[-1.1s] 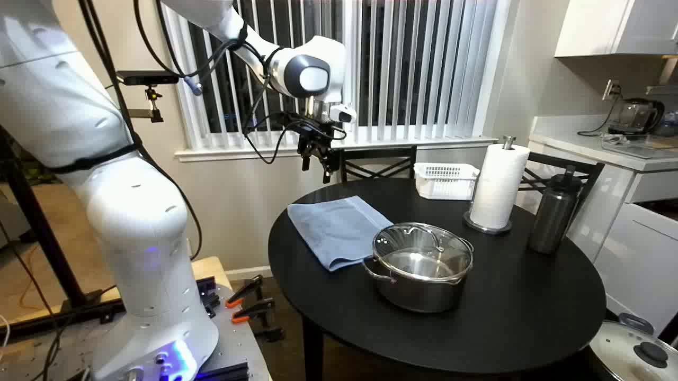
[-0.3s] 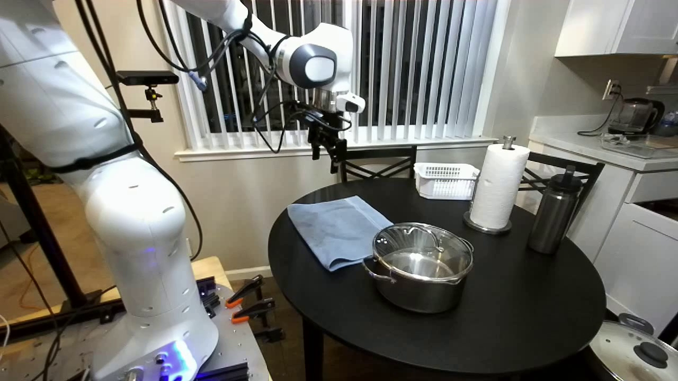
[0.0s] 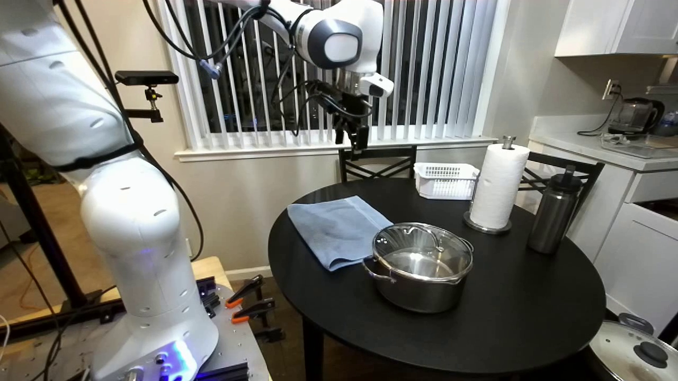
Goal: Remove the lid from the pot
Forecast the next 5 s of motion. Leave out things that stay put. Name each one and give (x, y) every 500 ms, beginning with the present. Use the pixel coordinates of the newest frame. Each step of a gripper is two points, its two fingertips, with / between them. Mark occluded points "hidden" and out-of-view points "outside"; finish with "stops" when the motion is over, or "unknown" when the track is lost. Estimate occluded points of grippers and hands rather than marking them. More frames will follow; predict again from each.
gripper: (353, 160)/(339, 145) (377, 178)/(373, 158) (388, 206)/(395, 184) (389, 211)/(397, 188) (394, 206)/(407, 185) (404, 197)/(427, 182) (404, 213)/(432, 204) (407, 217)/(435, 210) (412, 230)/(435, 221) (412, 238)/(433, 229) (415, 240)/(430, 232)

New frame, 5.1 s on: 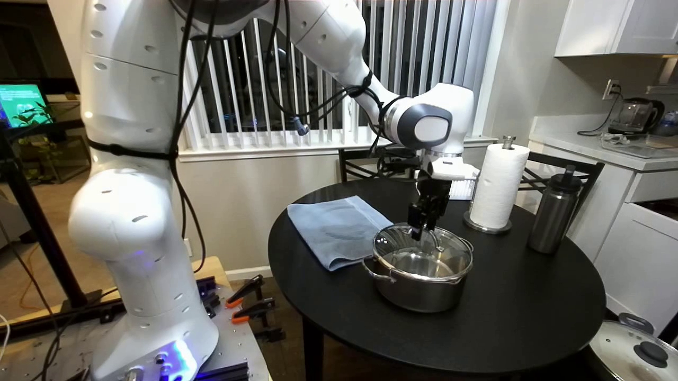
glass pot lid: (423, 252) (422, 252) (422, 247) (421, 230) (409, 203) (381, 195) (371, 205) (369, 219) (366, 228) stops
gripper: (416, 240)/(429, 233) (421, 239)/(425, 237) (421, 237)/(425, 235) (420, 214)/(423, 211) (409, 190)/(412, 188) (376, 176)/(377, 174) (380, 201)/(382, 199) (373, 210)/(374, 208) (367, 217)/(368, 216) (367, 216)/(369, 212) (372, 206)/(376, 198)

